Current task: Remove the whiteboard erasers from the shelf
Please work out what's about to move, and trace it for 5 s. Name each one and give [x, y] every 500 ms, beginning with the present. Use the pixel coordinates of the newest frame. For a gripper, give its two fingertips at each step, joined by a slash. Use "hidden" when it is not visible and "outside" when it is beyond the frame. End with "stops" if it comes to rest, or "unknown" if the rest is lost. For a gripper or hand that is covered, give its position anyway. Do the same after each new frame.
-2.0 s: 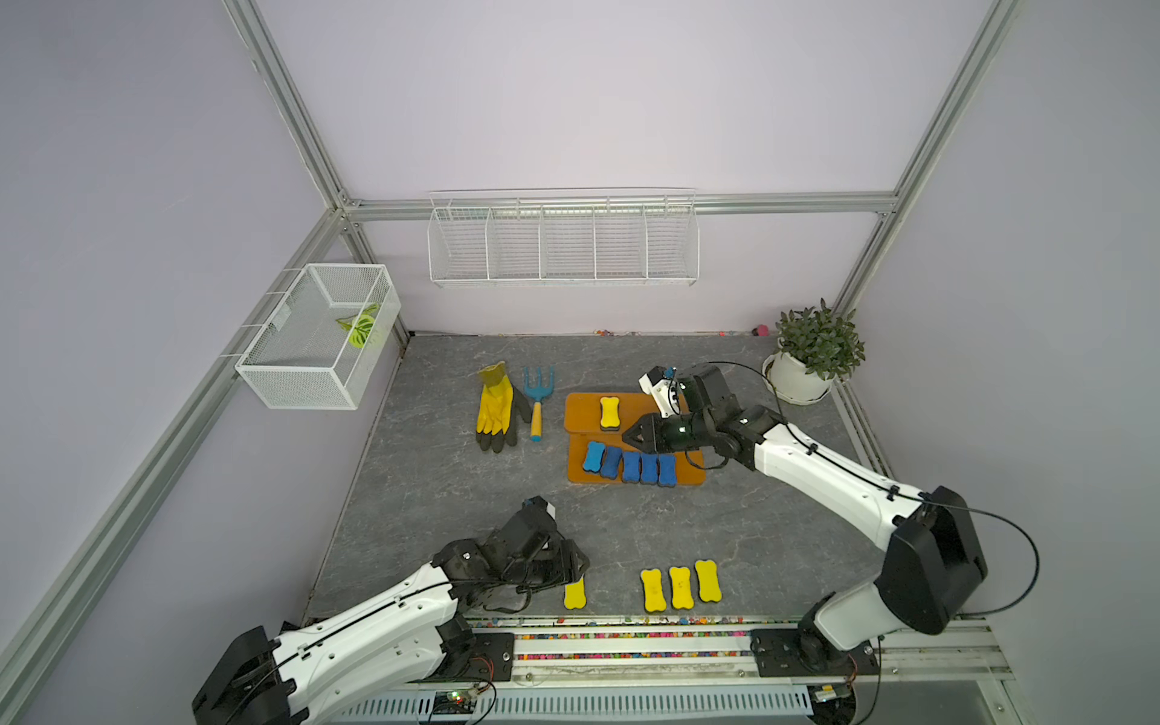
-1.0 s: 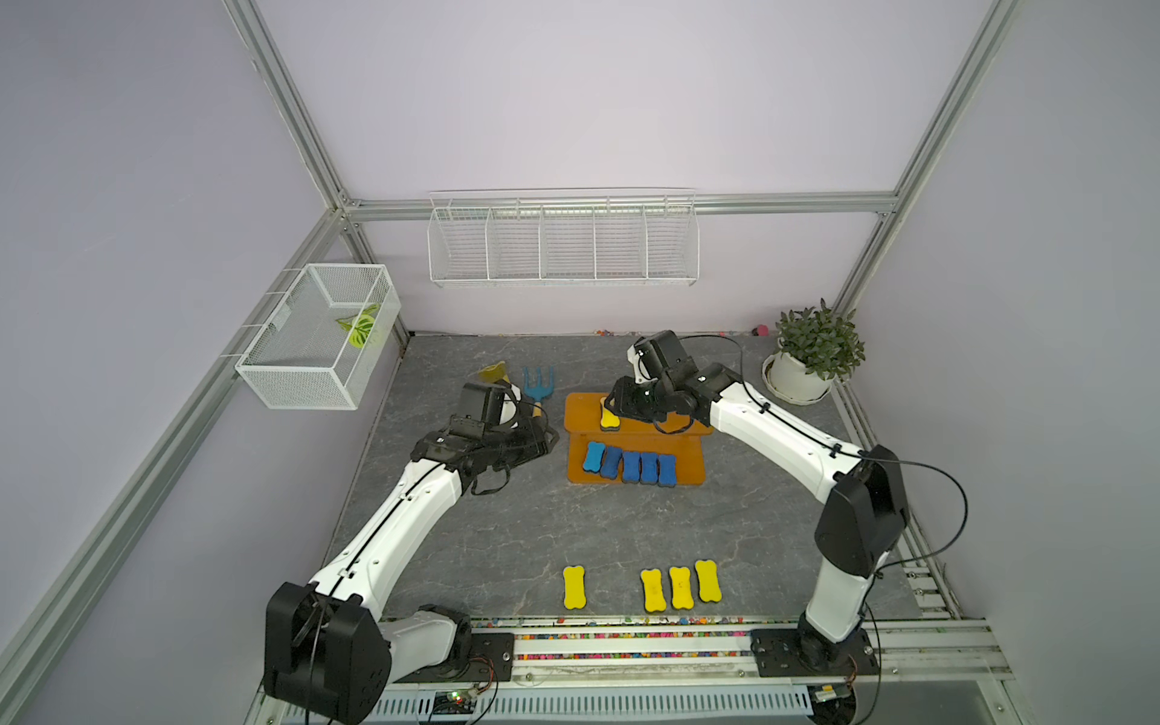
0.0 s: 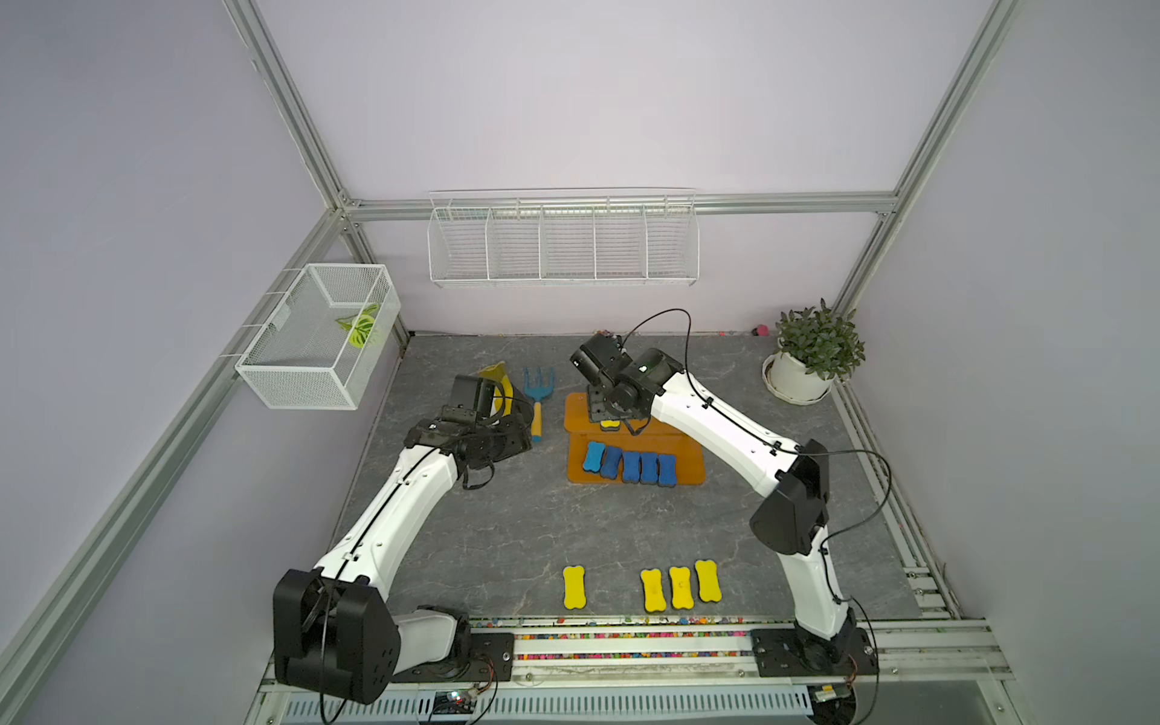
yellow bone-shaped eraser: [609, 413] [609, 413] hidden hidden hidden hidden [620, 567] [619, 580] stops
left gripper: [526, 446]/[529, 428] [526, 448]/[527, 430] [524, 449]/[526, 431] [523, 449]/[525, 431] [520, 449]/[522, 431] [522, 448]/[526, 430] [522, 448]/[526, 430] [523, 448]/[526, 430] [524, 448]/[526, 430] [524, 448]/[526, 430] [549, 421]/[554, 404]
right gripper: [620, 419]/[594, 417] [618, 420]/[596, 419] [614, 420]/[594, 420] [614, 420]/[594, 420] [613, 437]/[593, 437] [627, 549]/[605, 549] [627, 571]/[607, 575] [628, 581]/[607, 586] [628, 587]/[606, 592] [630, 584]/[602, 589] [647, 514]/[621, 514]

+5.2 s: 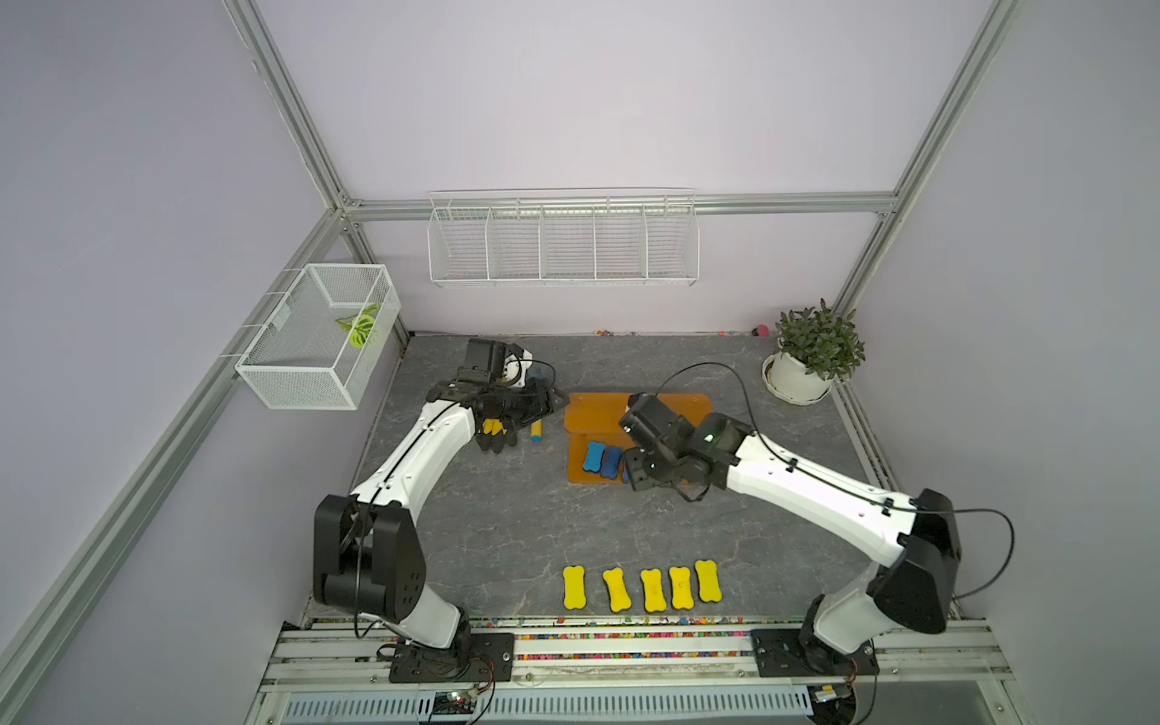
blue eraser: hidden [667, 471] [667, 471] [663, 464] [658, 453] stops
left gripper: [560, 410]/[565, 393] [573, 408]/[578, 397] [571, 413]/[575, 406] [567, 415]/[571, 408] [557, 423]/[561, 415] [553, 426]/[556, 419] [554, 428]/[557, 421] [555, 435]/[559, 427] stops
right gripper: [654, 484]/[629, 482] [709, 422]/[707, 406] [696, 417]/[694, 408] [691, 406]/[689, 399] [675, 390]/[673, 382] [672, 381]/[670, 372] [678, 403]/[674, 390] [665, 440]/[661, 427] [661, 441]/[656, 428] stops

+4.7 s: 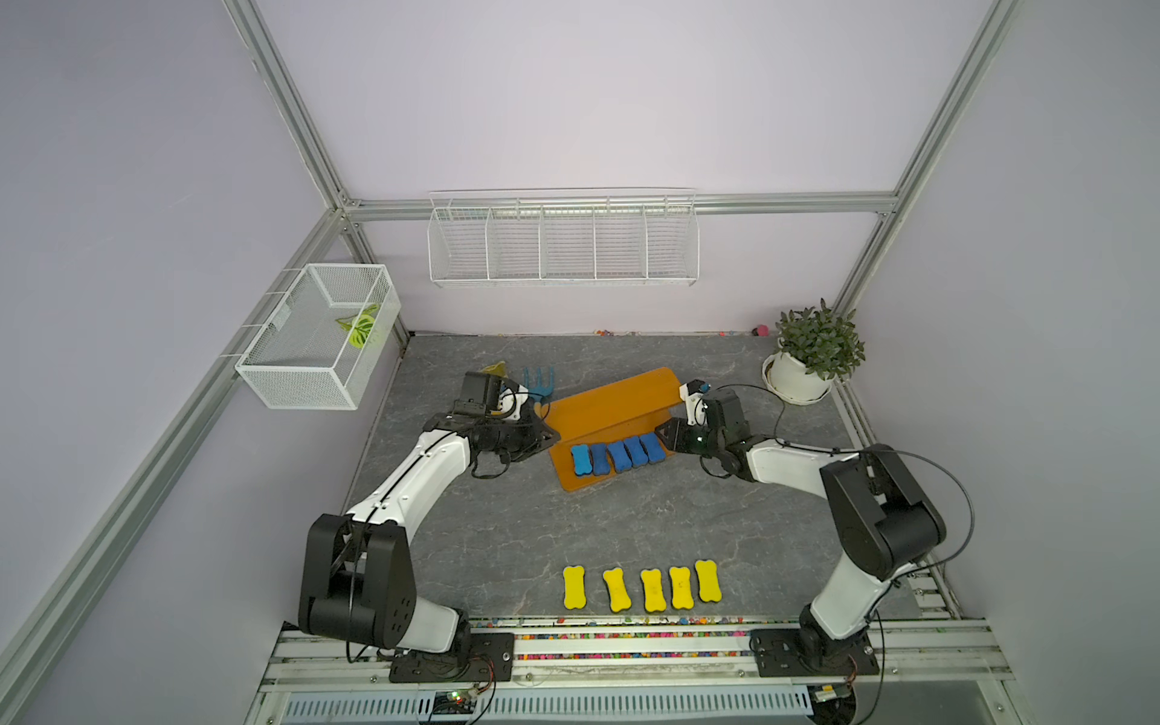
blue eraser: [652, 448] [650, 449] [649, 449] [649, 449] [650, 451] [652, 455] [669, 481] [686, 507] [700, 528] stops
right gripper: [660, 442]/[654, 430] [657, 453]/[653, 442] [656, 458]/[652, 448] [655, 457]/[652, 448] [656, 458]/[654, 449] [660, 460]/[656, 451] [677, 487]/[674, 477] [693, 513]/[691, 503] [708, 535]/[706, 524] [709, 534]/[707, 518] [695, 512]/[692, 496]

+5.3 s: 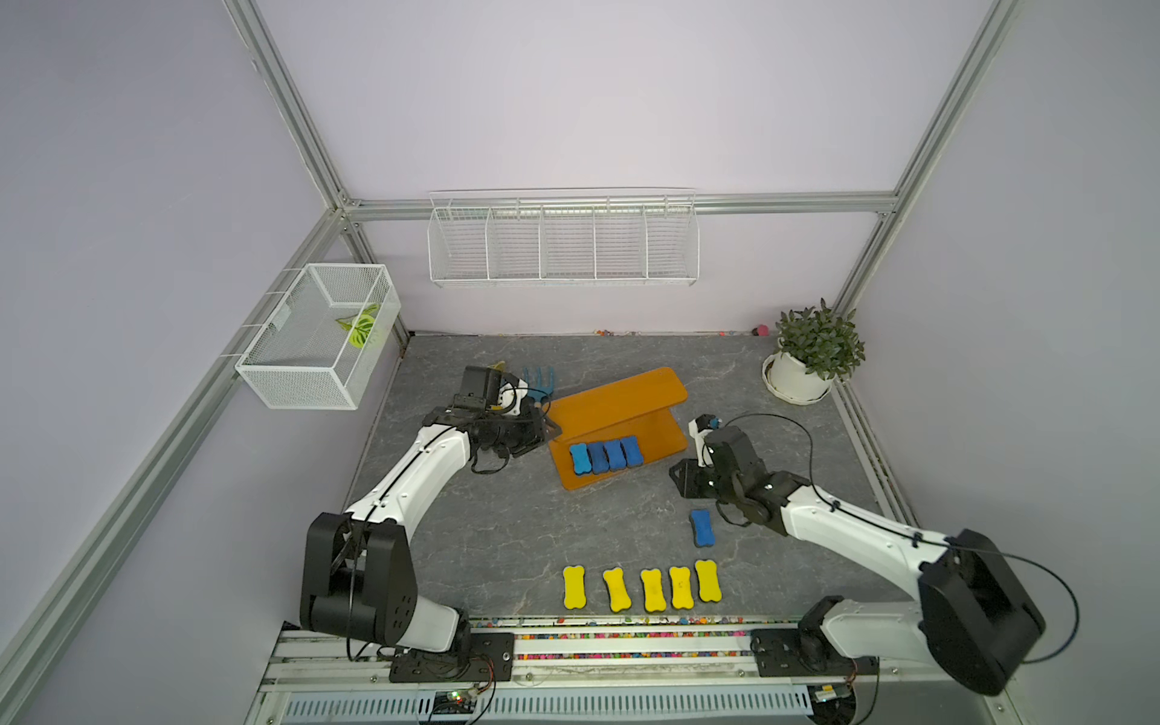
blue eraser: [631, 451] [631, 451] [633, 451] [633, 449] [631, 449] [631, 449] [634, 453] [640, 458] [656, 489] [671, 521] [674, 525]
right gripper: [674, 484]/[669, 469] [647, 457]/[642, 444] [642, 451]/[636, 439] [642, 460]/[636, 448] [640, 460]/[635, 448] [640, 460]/[635, 451] [643, 463]/[640, 454] [649, 467]/[646, 458] [665, 498]/[662, 489] [681, 530]/[677, 521] [683, 534]/[680, 523]

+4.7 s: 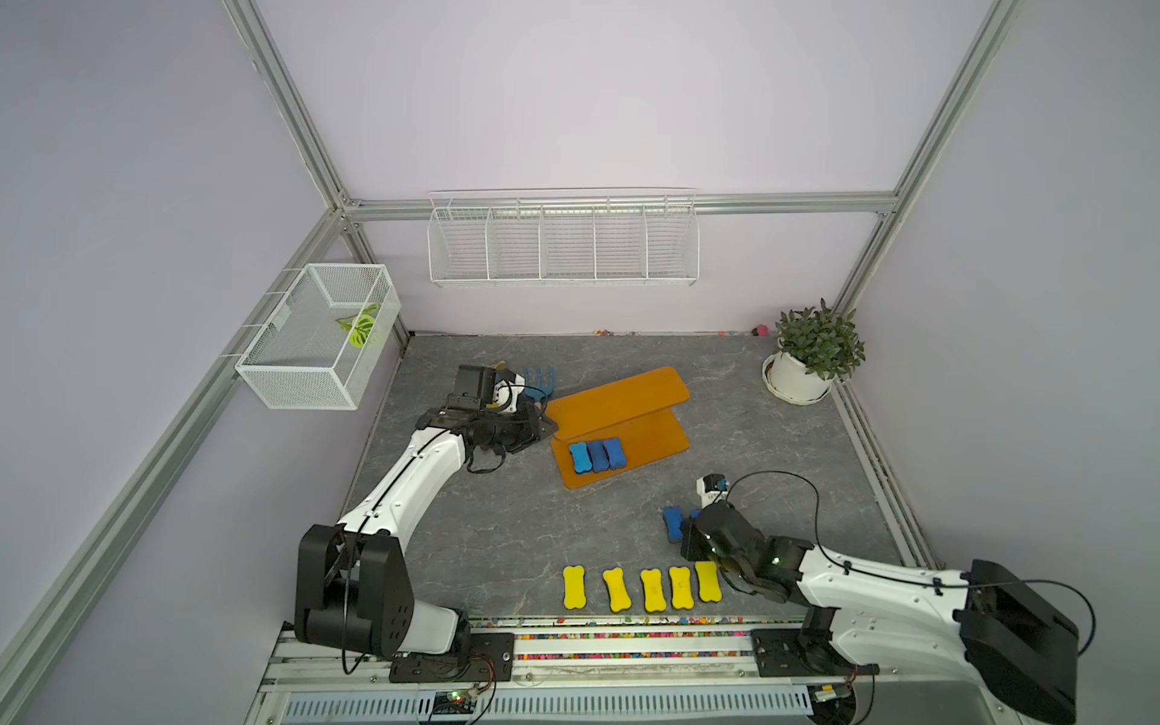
right gripper: [683, 533]/[680, 522] [683, 535]/[680, 524] [683, 536]/[680, 524] [685, 538]/[681, 522] [672, 533]/[667, 517] [669, 535]/[664, 520] [672, 538]/[666, 524] [671, 540]/[665, 526] [665, 529]/[660, 515] [641, 485]/[636, 471] [630, 470]/[624, 457]

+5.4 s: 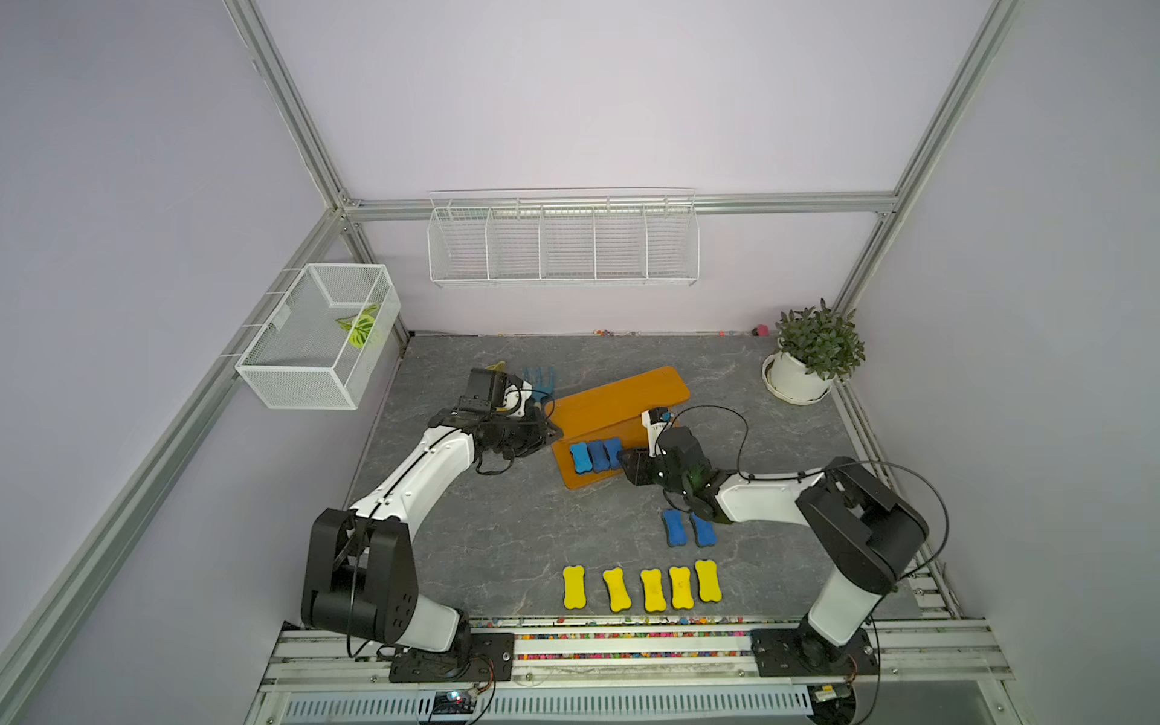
blue eraser: [614, 453] [615, 453] [616, 451] [616, 451] [616, 451] [616, 450] [615, 449] [613, 449] [616, 451] [628, 473] [640, 502]
right gripper: [623, 464]/[618, 451] [622, 459]/[616, 446] [624, 461]/[618, 448] [627, 466]/[621, 453] [626, 465]/[621, 454] [624, 462]/[618, 451] [622, 460]/[617, 449] [622, 460]/[618, 450] [625, 462]/[622, 453] [639, 482]/[635, 473] [651, 509]/[647, 500]

